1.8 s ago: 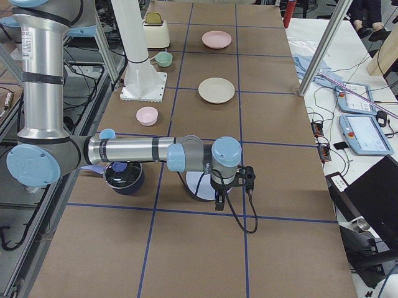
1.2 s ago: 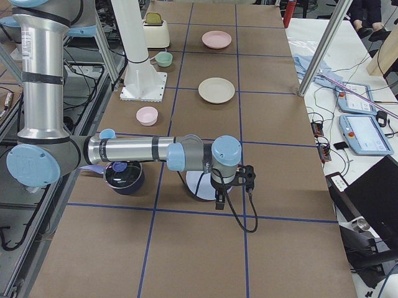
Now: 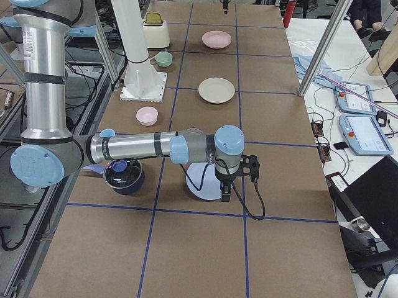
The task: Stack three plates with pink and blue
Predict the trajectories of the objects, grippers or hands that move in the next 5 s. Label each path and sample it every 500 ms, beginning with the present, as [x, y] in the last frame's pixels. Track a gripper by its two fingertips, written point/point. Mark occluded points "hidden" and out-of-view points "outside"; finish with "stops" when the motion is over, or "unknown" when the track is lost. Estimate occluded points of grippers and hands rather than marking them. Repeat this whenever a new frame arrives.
pink plate: [216, 40] [216, 40] [216, 40] [216, 40] [216, 37] [216, 35] [216, 33] [220, 36] [224, 39] [227, 42] [227, 45]
robot's left gripper: [228, 10]/[227, 14] [221, 22]/[220, 26] [218, 30]/[217, 33] [217, 34]/[217, 35] [217, 34]/[217, 35] [216, 33]/[216, 33] [218, 26]/[218, 26] [224, 23]/[224, 23] [224, 30]/[224, 30] [223, 37]/[223, 37] [223, 41]/[223, 41]
robot's right gripper: [224, 177]/[224, 198] [227, 173]/[229, 194] [229, 172]/[231, 193] [230, 172]/[231, 193] [230, 172]/[231, 193] [229, 172]/[231, 193] [229, 171]/[231, 192] [226, 174]/[228, 194] [218, 187]/[219, 206] [212, 192]/[213, 210] [210, 196]/[211, 208]

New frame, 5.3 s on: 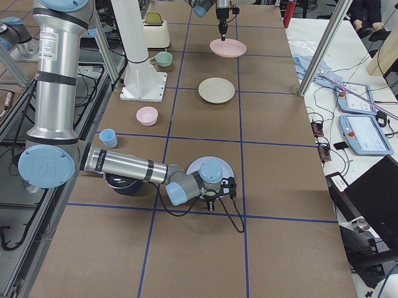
pink plate: [228, 48] [225, 59] [222, 70] [219, 81] [218, 84] [217, 87] stops
blue plate: [210, 178] [210, 168] [211, 159] [211, 150] [218, 136] [224, 123] [229, 109] [225, 98] [222, 87] [220, 83] [219, 85]
robot's left gripper: [223, 43]/[223, 43] [221, 52]/[221, 52] [215, 63]/[215, 64] [212, 74]/[213, 74] [212, 75]/[213, 76] [213, 68]/[216, 70] [216, 54]/[219, 58] [220, 46]/[221, 50] [220, 45]/[221, 49] [220, 41]/[221, 46] [222, 38]/[223, 43]
robot's right gripper: [209, 199]/[210, 205] [207, 196]/[208, 198] [210, 181]/[210, 182] [214, 168]/[214, 169] [216, 160]/[216, 161] [224, 149]/[224, 150] [229, 124]/[229, 125] [223, 104]/[223, 105] [217, 94]/[217, 95] [215, 94]/[215, 95] [215, 94]/[214, 97]

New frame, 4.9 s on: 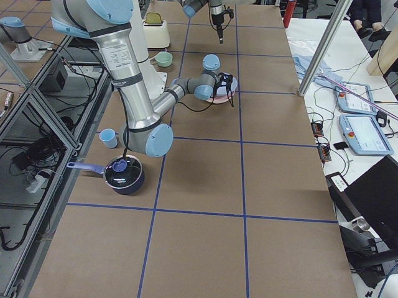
robot's left gripper: [221, 39]/[222, 44] [227, 27]/[227, 32] [234, 7]/[232, 13] outside/[234, 1] outside outside outside stops
robot's right gripper: [215, 95]/[215, 96] [218, 88]/[216, 100] [227, 98]/[225, 112] [230, 134]/[231, 148] [224, 162]/[230, 179] [218, 176]/[222, 195] [216, 181]/[219, 200] [215, 186]/[217, 206] [215, 192]/[216, 213] [218, 191]/[217, 213] [221, 189]/[220, 211]

